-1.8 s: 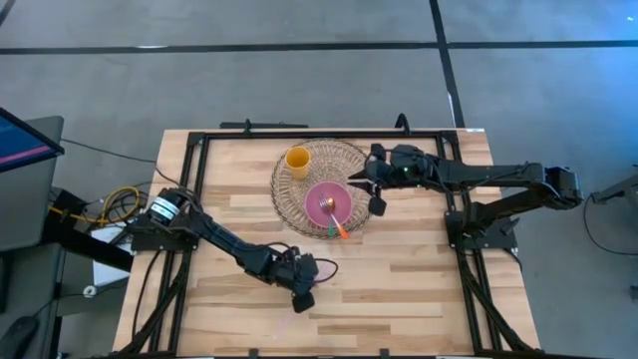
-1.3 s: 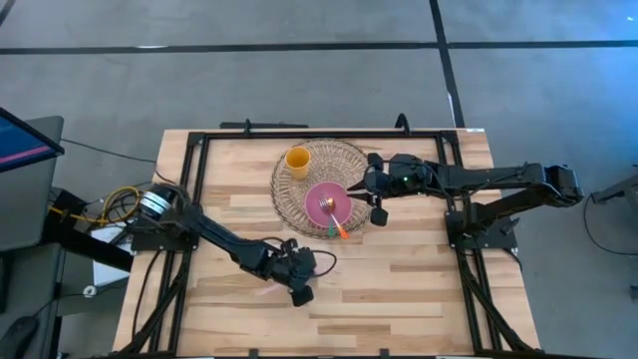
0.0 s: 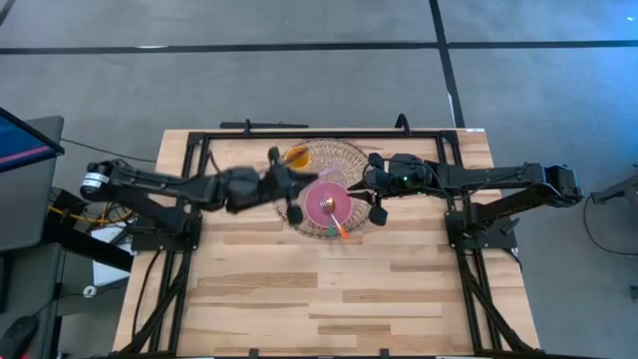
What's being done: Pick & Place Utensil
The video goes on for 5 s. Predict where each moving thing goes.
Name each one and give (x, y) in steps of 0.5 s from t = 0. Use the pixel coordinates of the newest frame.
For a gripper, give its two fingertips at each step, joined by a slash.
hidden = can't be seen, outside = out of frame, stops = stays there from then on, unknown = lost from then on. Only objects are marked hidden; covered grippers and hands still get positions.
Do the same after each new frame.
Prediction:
pink straw: (315, 177) (299, 153) (292, 140) (300, 143) (308, 146) (308, 149) (307, 153) (309, 154) (303, 142) stops
robot's left gripper: (318, 176)/(318, 176) (295, 133)/(295, 133) (292, 131)/(293, 131) (299, 128)/(299, 128) (311, 142)/(311, 142) (312, 145)/(313, 146) (313, 144)/(316, 152) (297, 142)/(299, 148) (265, 164)/(265, 165) (237, 180)/(237, 180) (244, 183)/(244, 183)
robot's right gripper: (347, 196)/(347, 192) (347, 195)/(347, 191) (344, 192)/(344, 188) (344, 192)/(344, 188) (344, 192)/(344, 188) (344, 192)/(344, 188) (344, 192)/(344, 188) (344, 192)/(344, 188) (345, 192)/(346, 188) (375, 192)/(374, 188) (396, 188)/(396, 183)

